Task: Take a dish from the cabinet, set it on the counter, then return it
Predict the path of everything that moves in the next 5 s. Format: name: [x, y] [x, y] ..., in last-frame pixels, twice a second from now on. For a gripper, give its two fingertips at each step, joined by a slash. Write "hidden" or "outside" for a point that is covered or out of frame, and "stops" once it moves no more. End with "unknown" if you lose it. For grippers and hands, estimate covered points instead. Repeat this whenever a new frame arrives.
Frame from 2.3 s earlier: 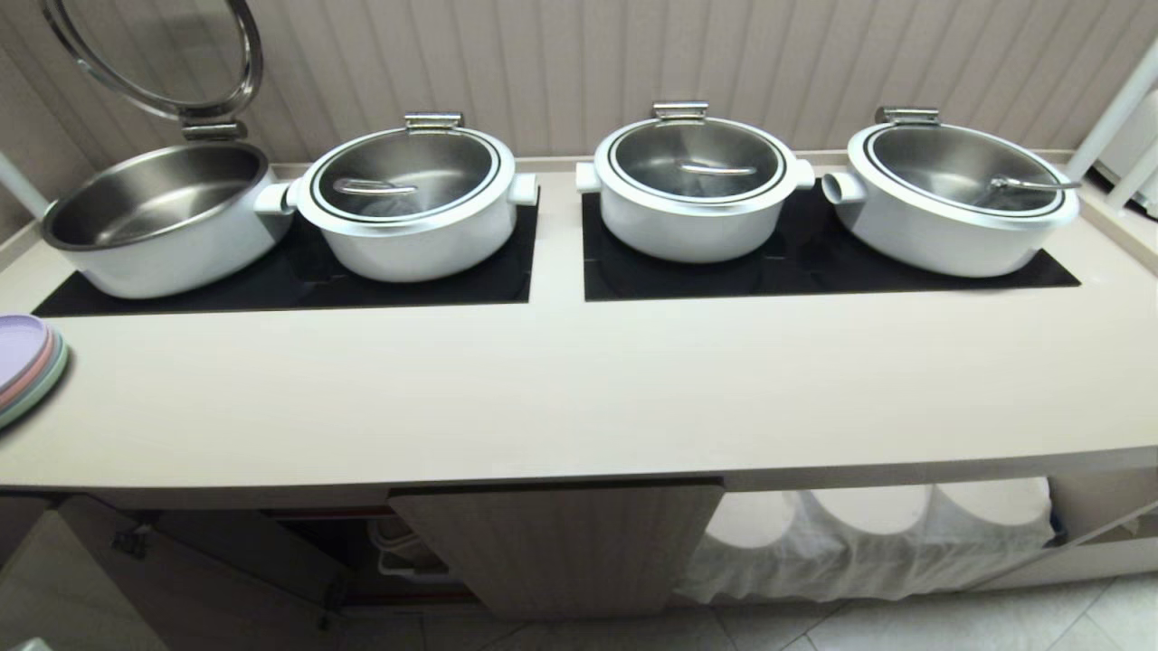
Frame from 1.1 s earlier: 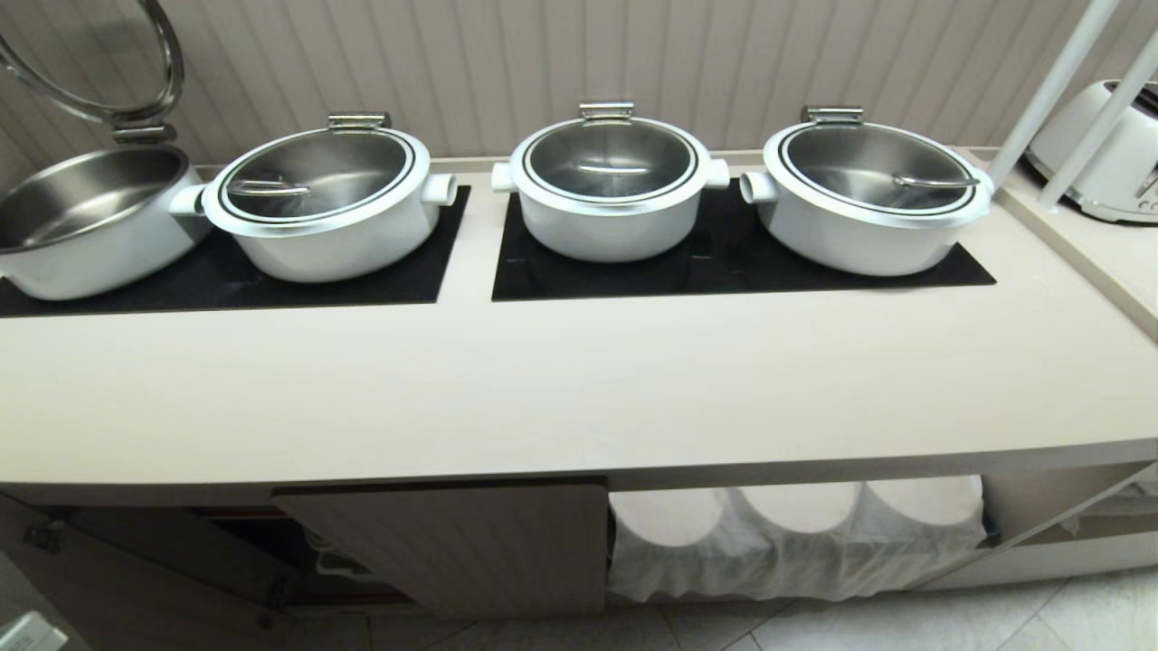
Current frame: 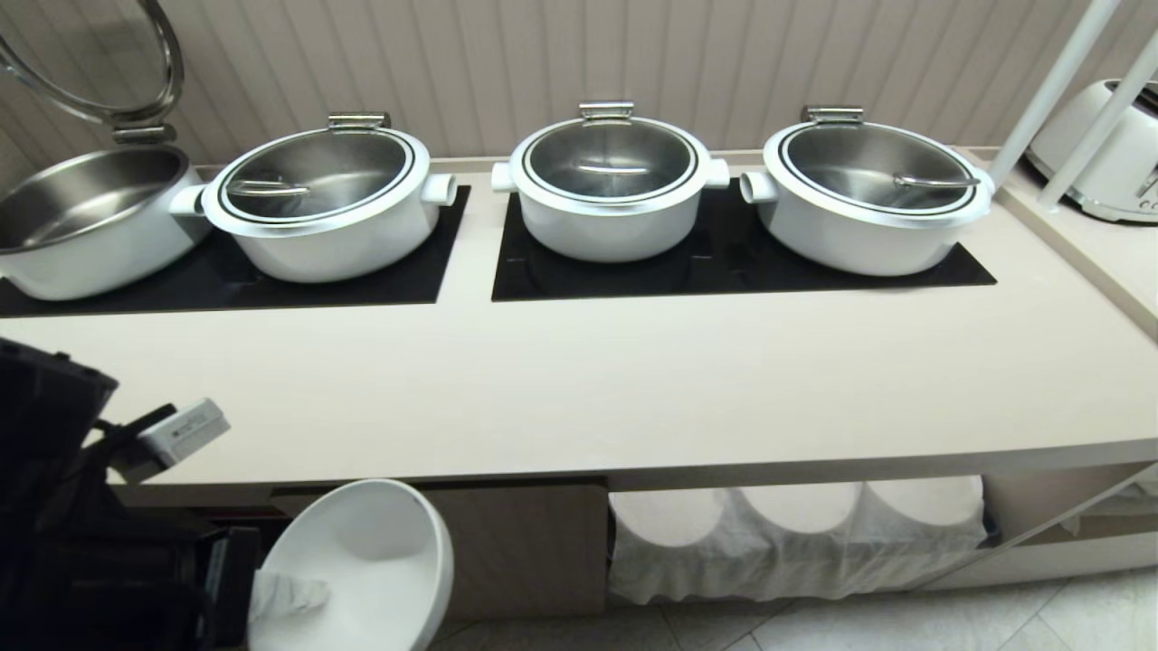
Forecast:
small white bowl: [351, 582] [422, 516] [482, 458] [511, 419] [522, 388] [520, 381] [521, 387] [516, 390] [508, 392] [499, 392] [495, 391]
robot's left gripper: [307, 578]/[315, 575] [387, 511]/[394, 509] [431, 462]/[438, 460] [459, 424]/[466, 422] [470, 404]/[476, 401] [469, 400]/[475, 397] [471, 405]/[477, 402] [472, 407]/[478, 404] [456, 410]/[502, 387] [443, 407]/[508, 375] [443, 400]/[513, 366]

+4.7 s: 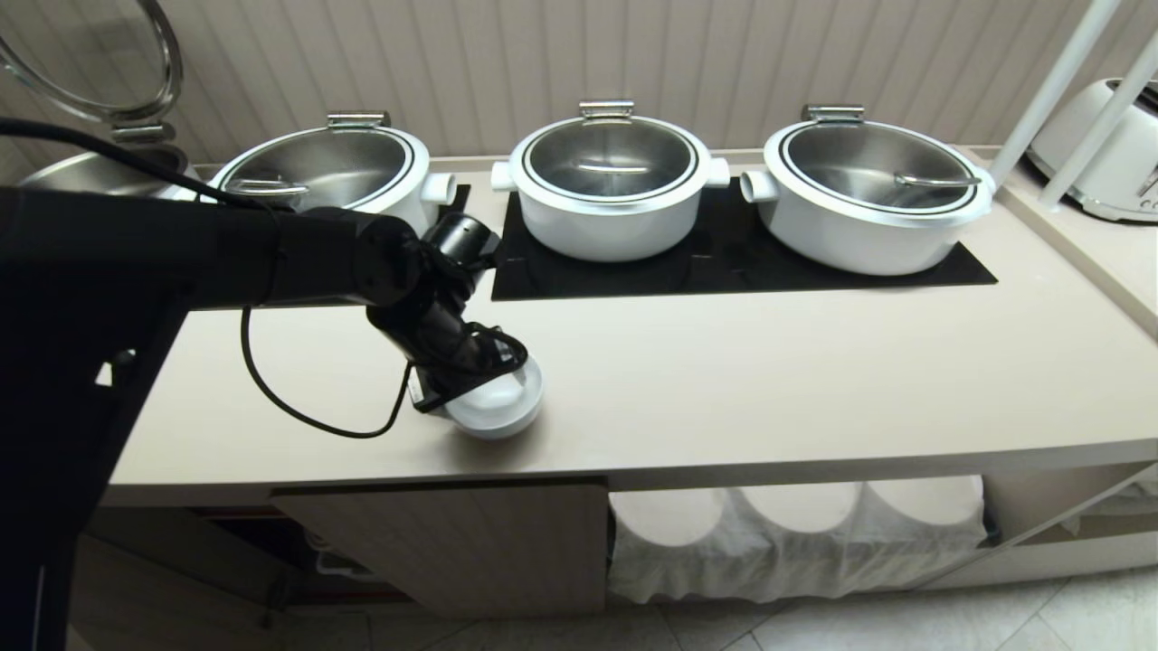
robot's left gripper: [441, 408]/[509, 375] [441, 399]/[512, 365] [433, 391]/[509, 360] [425, 381]/[504, 347] [407, 370]/[492, 334] [382, 373]/[467, 345] [350, 401]/[355, 400] [273, 483]/[278, 483] [176, 633]/[180, 633] [189, 643]/[192, 643] [115, 642]/[119, 642]

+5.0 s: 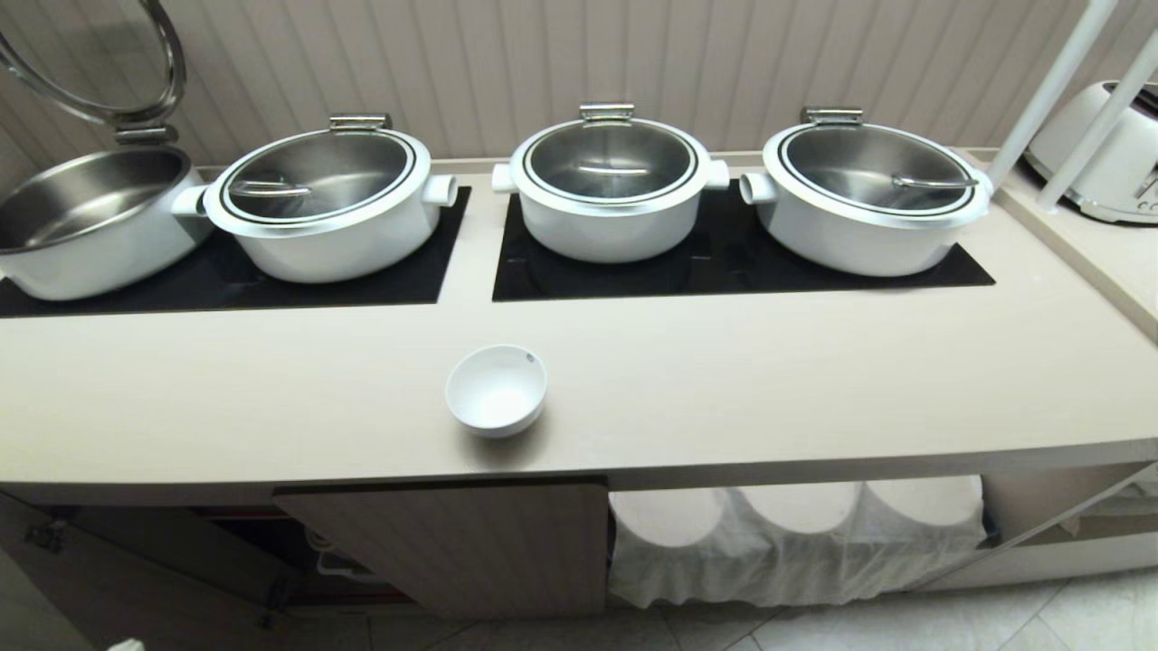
robot's left gripper: [115, 642]/[119, 642] outside outside outside outside outside outside outside outside outside outside

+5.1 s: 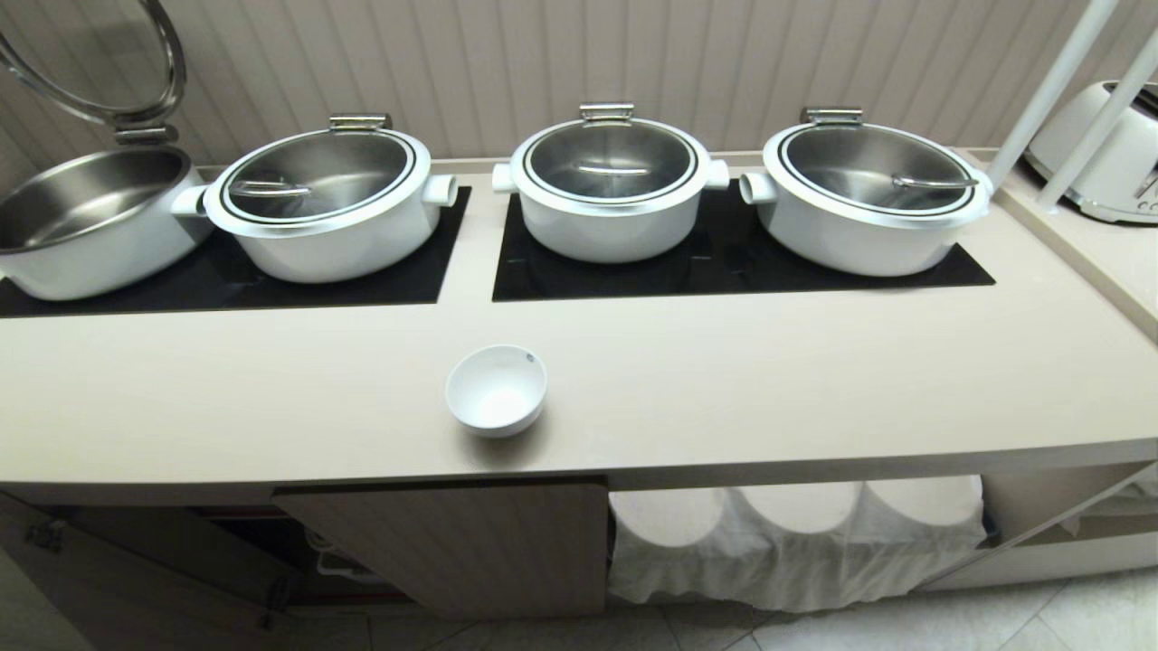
robot's left gripper: outside [137, 621]/[141, 621] [184, 496]/[187, 496] [238, 409]/[241, 410] [301, 406]/[304, 407] [325, 381]/[327, 382] [354, 366]/[356, 366] [381, 374]/[384, 374] [395, 364]/[409, 362] [378, 364]/[440, 358] [382, 366]/[460, 359]

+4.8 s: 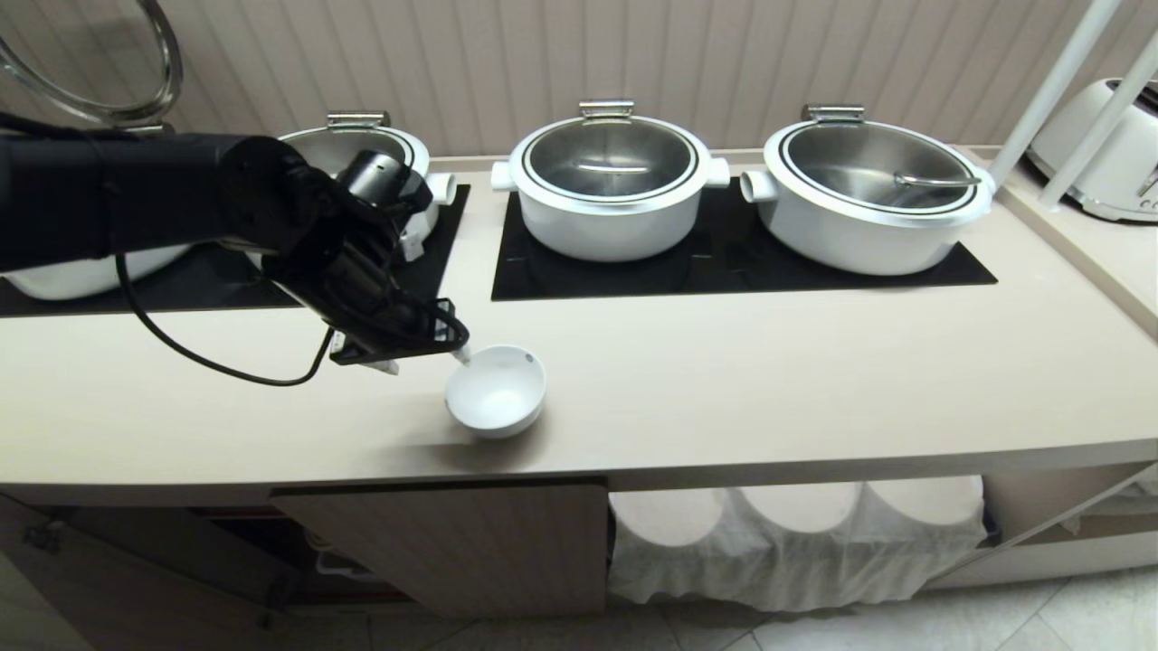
robot's left gripper: [381, 362]/[454, 355] [389, 372]/[470, 365] [402, 381]/[484, 376] [406, 391]/[490, 387] [408, 400]/[491, 394] [410, 405]/[493, 399] [432, 402]/[481, 399] [453, 402]/[463, 401] [455, 404]/[465, 402] [458, 402]/[468, 399] [450, 402]/[458, 399]

